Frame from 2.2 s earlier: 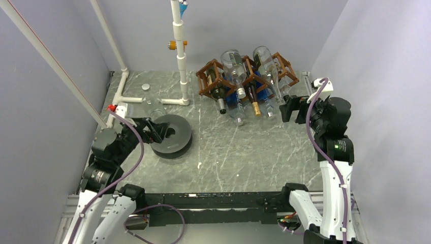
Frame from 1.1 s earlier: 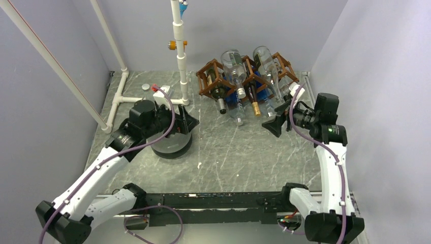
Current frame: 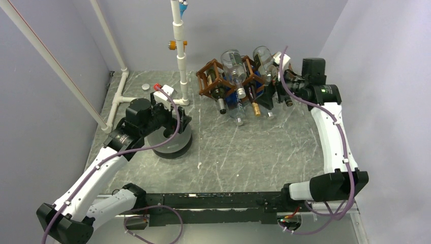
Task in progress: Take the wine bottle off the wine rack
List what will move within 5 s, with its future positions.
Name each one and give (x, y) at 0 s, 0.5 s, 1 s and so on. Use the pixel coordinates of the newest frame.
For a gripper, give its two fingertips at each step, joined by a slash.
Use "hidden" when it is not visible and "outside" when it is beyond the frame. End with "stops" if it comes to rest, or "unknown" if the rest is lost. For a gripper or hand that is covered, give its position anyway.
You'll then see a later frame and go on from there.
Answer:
robot's right gripper: (254, 100)/(266, 87) (248, 102)/(260, 88) (244, 97)/(258, 87) (233, 88)/(249, 84) (232, 87)/(244, 86) (231, 88)/(241, 88) (228, 88)/(238, 89) (231, 88)/(237, 89) (232, 87)/(238, 88) (234, 88)/(240, 89) (239, 84)/(244, 85)

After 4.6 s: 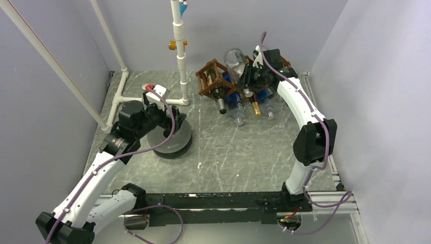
clear glass bottle with silver cap: (238, 69) (241, 67) (237, 71) (234, 76) (230, 91) (230, 108) (232, 122) (237, 131) (243, 135) (247, 141) (250, 145)
robot's left gripper: (168, 105)/(186, 114) (167, 105)/(185, 114) (169, 105)/(186, 115) (171, 105)/(188, 118) (173, 105)/(188, 119) (175, 107)/(190, 122) stops
robot's right gripper: (236, 86)/(242, 88) (238, 84)/(243, 85) (238, 82)/(242, 83) (236, 96)/(239, 96) (237, 114)/(239, 113) (241, 130)/(243, 127) (247, 142)/(249, 138) (255, 145)/(256, 140) (264, 144)/(265, 138) (270, 143)/(269, 136) (276, 140)/(274, 132)

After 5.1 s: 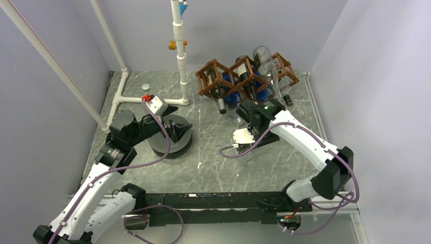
robot's left gripper: (178, 108)/(192, 124) (178, 108)/(192, 124) (178, 108)/(192, 124) (178, 108)/(192, 124) (179, 108)/(192, 125) (180, 109)/(193, 126) (189, 114)/(200, 129) (207, 128)/(220, 141) (225, 127)/(244, 137) (235, 125)/(255, 133) (242, 128)/(259, 136)
robot's right gripper: (275, 139)/(273, 133) (274, 139)/(270, 132) (271, 140)/(265, 130) (265, 142)/(254, 124) (251, 141)/(241, 119) (249, 129)/(248, 104) (255, 121)/(266, 103) (270, 109)/(281, 104) stops

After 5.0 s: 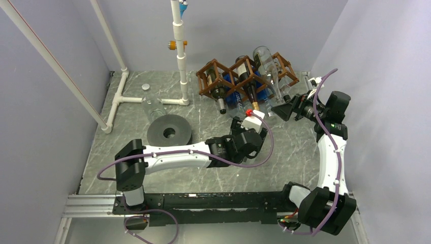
clear glass bottle with silver cap: (248, 147) (247, 147) (245, 147) (219, 139) (203, 127) (193, 116) (190, 102) (188, 100) (185, 100) (182, 100) (178, 101)
robot's left gripper: (242, 128)/(259, 136) (247, 132)/(257, 137) (245, 134)/(251, 137) (215, 122)/(222, 125) (197, 110)/(204, 112) (189, 99)/(196, 101) (185, 84)/(192, 86) (185, 81)/(192, 83) (184, 82)/(190, 84) (176, 85)/(183, 87) (174, 86)/(180, 87)

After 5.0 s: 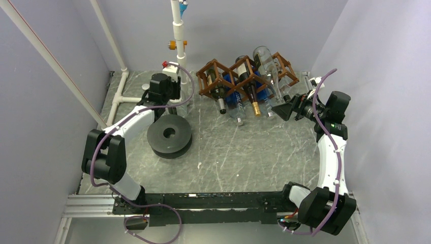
robot's left gripper: (173, 86)/(180, 87) (169, 75)/(180, 78) (162, 63)/(183, 68) (165, 80)/(184, 88) (168, 94)/(185, 103) (169, 93)/(186, 104) stops
robot's right gripper: (273, 107)/(284, 104) (273, 107)/(285, 104) (272, 109)/(284, 104) (273, 113)/(286, 105) (276, 107)/(289, 97) (279, 98)/(292, 90) (275, 94)/(290, 87) (270, 91)/(286, 85) (265, 90)/(278, 88) (263, 90)/(274, 89) (263, 89)/(273, 89)

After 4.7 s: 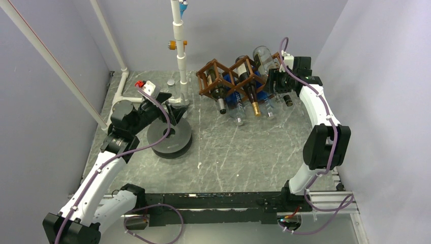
robot's right gripper: (263, 89)/(274, 89) (263, 89)/(273, 89) (263, 89)/(274, 88) (263, 89)/(273, 88) (265, 89)/(274, 88) (267, 91)/(275, 91) (269, 90)/(276, 91) (271, 88)/(277, 90) (270, 88)/(275, 90) (269, 84)/(274, 86) (267, 82)/(271, 84)

